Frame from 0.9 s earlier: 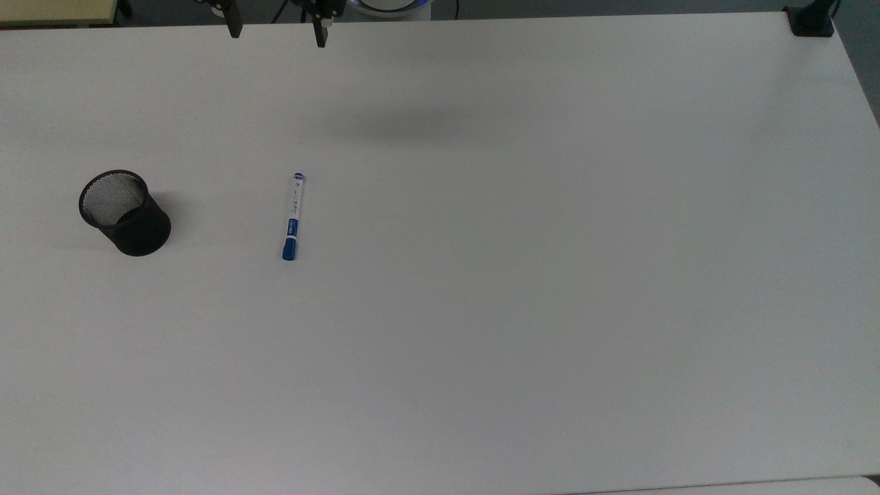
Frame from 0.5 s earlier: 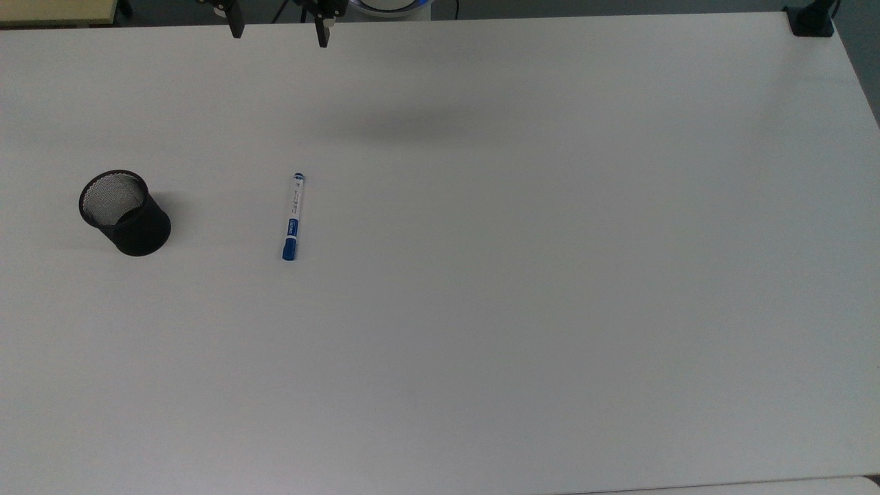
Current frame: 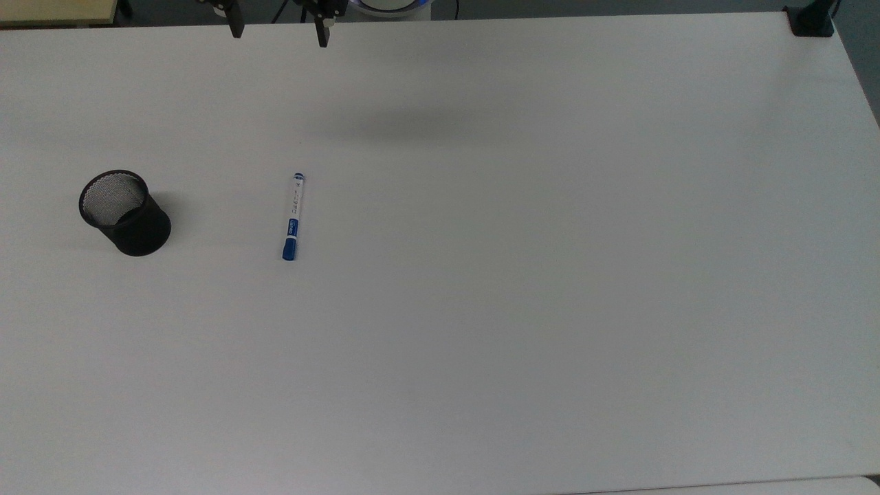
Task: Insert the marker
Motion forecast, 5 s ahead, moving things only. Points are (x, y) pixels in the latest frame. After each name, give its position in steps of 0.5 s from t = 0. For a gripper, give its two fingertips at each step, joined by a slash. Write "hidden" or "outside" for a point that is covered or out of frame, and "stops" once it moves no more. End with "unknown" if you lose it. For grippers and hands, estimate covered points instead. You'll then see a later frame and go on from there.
blue and white marker: (294, 216) (294, 216) (294, 216) (294, 216) (294, 216) (294, 217) (292, 219) (211, 185) (102, 167) (66, 194) (103, 204)
gripper: (242, 32)/(319, 40) (240, 32)/(317, 40) (213, 37)/(291, 40) (188, 104)/(261, 105) (218, 192)/(281, 199) (253, 239)/(299, 248) (278, 250)/(288, 253) (189, 202)/(201, 206) (64, 176)/(77, 181) (32, 205)/(44, 210) (72, 220)/(83, 224)

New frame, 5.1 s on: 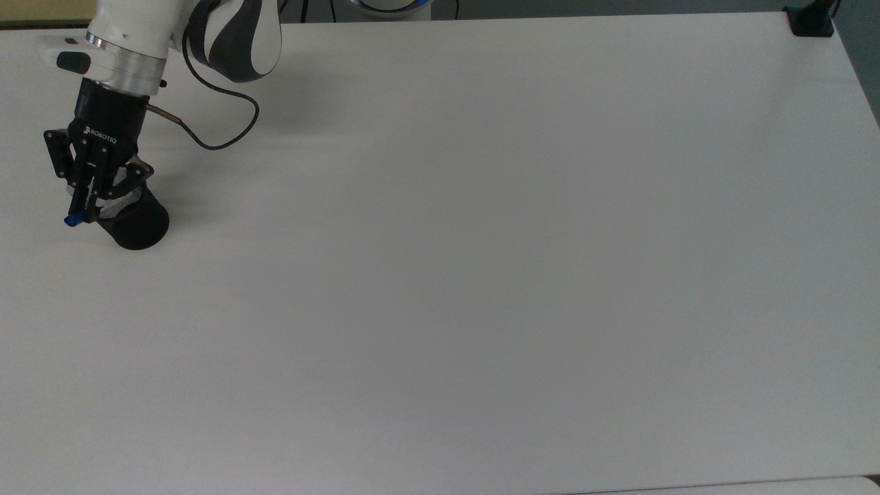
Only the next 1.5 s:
gripper: (75, 220)/(87, 224) (43, 194)/(91, 214) (30, 150)/(99, 176) (126, 79)/(193, 102)

